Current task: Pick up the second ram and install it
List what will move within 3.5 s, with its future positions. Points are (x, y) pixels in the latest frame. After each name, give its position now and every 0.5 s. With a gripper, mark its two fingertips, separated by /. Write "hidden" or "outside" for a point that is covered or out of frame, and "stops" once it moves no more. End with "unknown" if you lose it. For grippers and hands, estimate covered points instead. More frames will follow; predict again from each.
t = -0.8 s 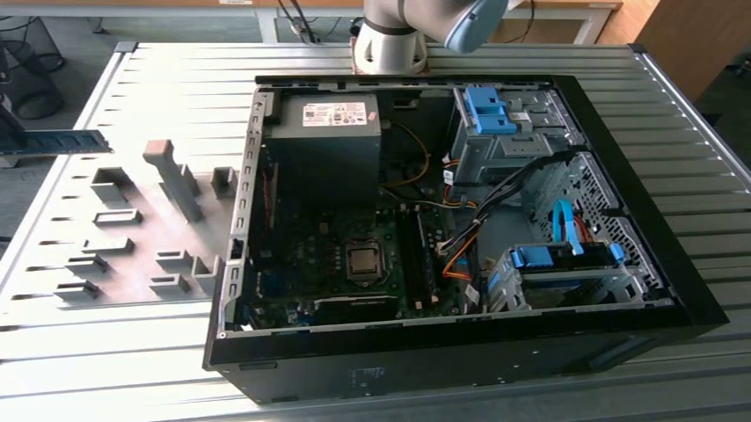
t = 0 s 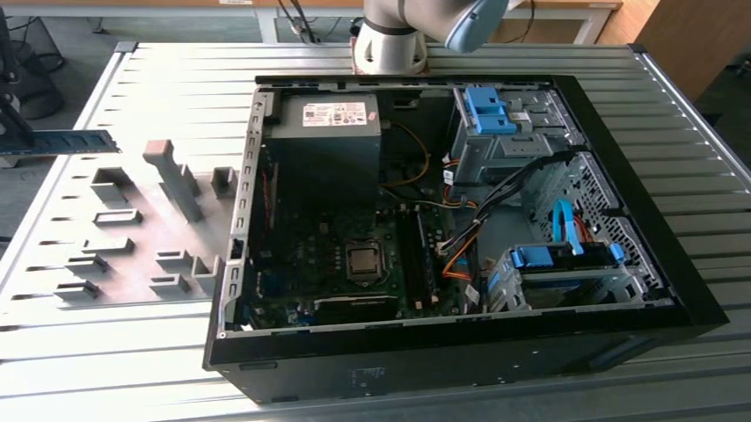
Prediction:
blue RAM stick: (32, 143) (38, 143) (43, 143) (49, 143) (53, 143) stops
gripper: (32, 152)/(30, 155) (38, 152)/(36, 155) (43, 152)/(41, 155) (49, 152)/(47, 155) (53, 152)/(52, 155) stops

